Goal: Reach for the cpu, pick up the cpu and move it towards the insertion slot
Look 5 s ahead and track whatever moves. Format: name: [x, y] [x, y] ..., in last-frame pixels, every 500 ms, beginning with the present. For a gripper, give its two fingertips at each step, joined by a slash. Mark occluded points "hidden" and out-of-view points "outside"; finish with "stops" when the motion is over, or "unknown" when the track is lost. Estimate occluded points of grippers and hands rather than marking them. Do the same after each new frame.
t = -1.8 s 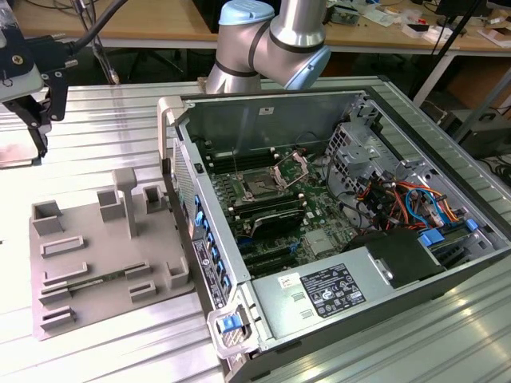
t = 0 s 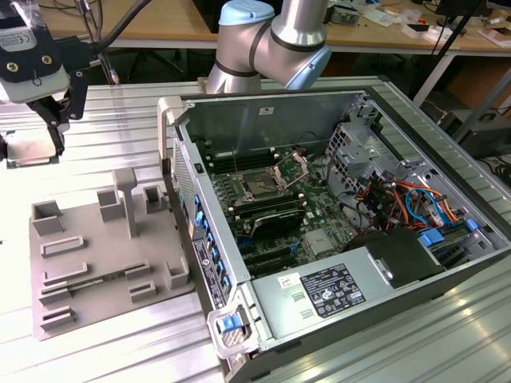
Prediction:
square silver CPU chip: [30, 148] [35, 147] [40, 147] [45, 146] [50, 146] [55, 145] [65, 144] [80, 143] [83, 142] [87, 142] [92, 142]
gripper: [57, 145]/[7, 151] [62, 144]/[12, 151] [67, 144]/[18, 150] [71, 144]/[23, 150] [75, 143]/[27, 149] [80, 143]/[33, 149] [85, 142]/[38, 148] [103, 141]/[58, 146] [106, 140]/[62, 146] [110, 140]/[66, 146] [115, 139]/[71, 145]

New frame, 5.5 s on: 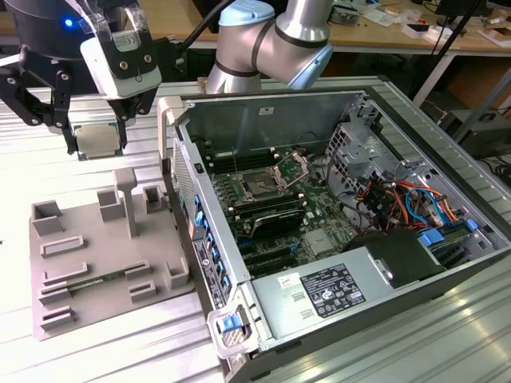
square silver CPU chip: [98, 141] [102, 141] [106, 140] [110, 140] [114, 139] [119, 139] [123, 139] [127, 138] [130, 138] [134, 137] [139, 137]
gripper: [120, 139]/[77, 145] [125, 138]/[82, 144] [128, 138]/[86, 144] [132, 138]/[90, 143] [135, 137]/[93, 143] [139, 137]/[98, 142] [143, 137]/[102, 142] [146, 136]/[105, 142] [150, 136]/[110, 141] [154, 136]/[114, 141] [160, 135]/[120, 140]

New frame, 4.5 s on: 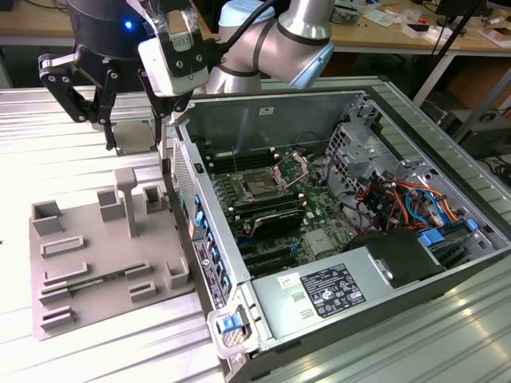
square silver CPU chip: [134, 137] [139, 137] [144, 136] [147, 136] [152, 136] [157, 136] [161, 135] [164, 135] [167, 134] [171, 134] [173, 134]
gripper: [154, 136]/[114, 141] [160, 135]/[120, 140] [163, 135]/[124, 140] [166, 134]/[127, 140] [170, 134]/[131, 139] [175, 134]/[137, 139] [179, 133]/[142, 138] [183, 133]/[145, 138] [185, 133]/[148, 138] [189, 132]/[152, 137] [192, 132]/[155, 137]

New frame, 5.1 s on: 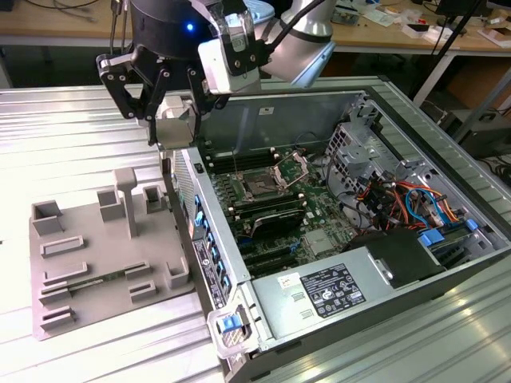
square silver CPU chip: [174, 134] [179, 134] [183, 133] [186, 133] [190, 133] [194, 132] [197, 132] [200, 132] [203, 132] [205, 132] [208, 132]
gripper: [192, 132]/[156, 137] [196, 132]/[160, 137] [200, 132]/[164, 136] [204, 131]/[168, 136] [208, 131]/[173, 136] [210, 131]/[176, 135] [214, 131]/[179, 135] [216, 131]/[182, 135] [219, 130]/[185, 135] [221, 130]/[187, 135] [223, 130]/[190, 135]

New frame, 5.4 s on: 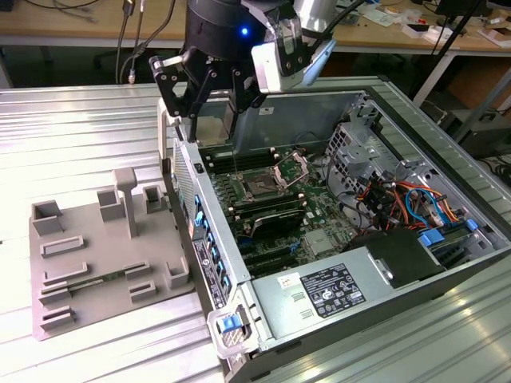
square silver CPU chip: [210, 132] [213, 131] [217, 131] [220, 131] [223, 131] [225, 131] [228, 131] [231, 130] [233, 130] [236, 130] [238, 130]
gripper: [227, 130]/[193, 134] [229, 130]/[197, 134] [233, 130]/[200, 134] [236, 130]/[204, 134] [239, 130]/[207, 134] [241, 129]/[210, 134] [244, 129]/[212, 134] [246, 129]/[215, 134] [249, 129]/[218, 133] [251, 129]/[220, 133] [254, 129]/[223, 133]

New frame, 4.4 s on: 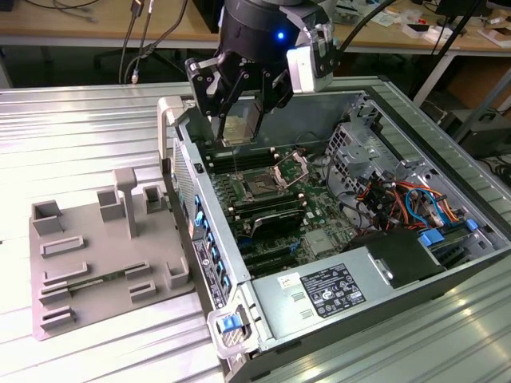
square silver CPU chip: [236, 130] [238, 130] [240, 130] [243, 130] [247, 130] [250, 129] [253, 129] [256, 129] [259, 129] [262, 129] [265, 129]
gripper: [251, 129]/[220, 133] [253, 129]/[223, 133] [255, 129]/[225, 133] [257, 129]/[227, 133] [260, 129]/[230, 133] [263, 129]/[234, 133] [266, 129]/[237, 133] [269, 129]/[240, 133] [272, 129]/[243, 133] [274, 129]/[245, 133] [277, 129]/[249, 133]

